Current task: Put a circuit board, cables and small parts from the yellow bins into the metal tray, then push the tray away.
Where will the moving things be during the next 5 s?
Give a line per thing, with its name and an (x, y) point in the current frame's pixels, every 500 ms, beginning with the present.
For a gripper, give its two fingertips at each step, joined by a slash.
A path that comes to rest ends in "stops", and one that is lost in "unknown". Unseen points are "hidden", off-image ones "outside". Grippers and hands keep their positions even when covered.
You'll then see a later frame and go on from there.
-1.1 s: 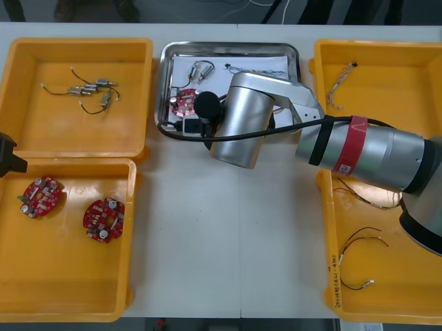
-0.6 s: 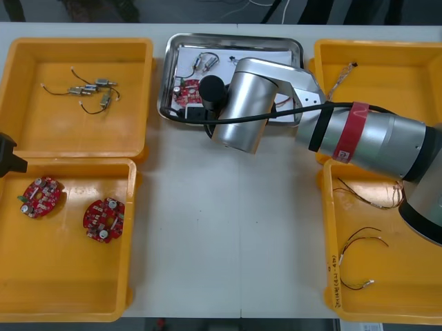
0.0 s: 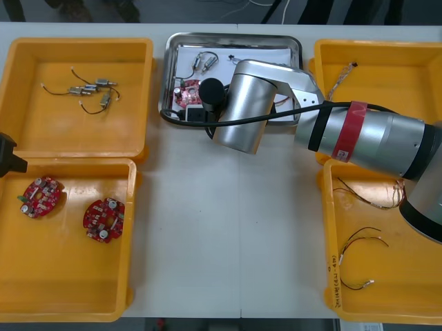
right gripper: (234, 122)/(234, 127) (229, 129)/(229, 134) (226, 140)/(226, 146) (245, 146)/(246, 153) (286, 138)/(287, 145) (345, 145)/(346, 153) (401, 152)/(403, 160) (420, 168)/(422, 176) (423, 175)/(425, 183) (420, 183)/(421, 192) (419, 188)/(419, 197)

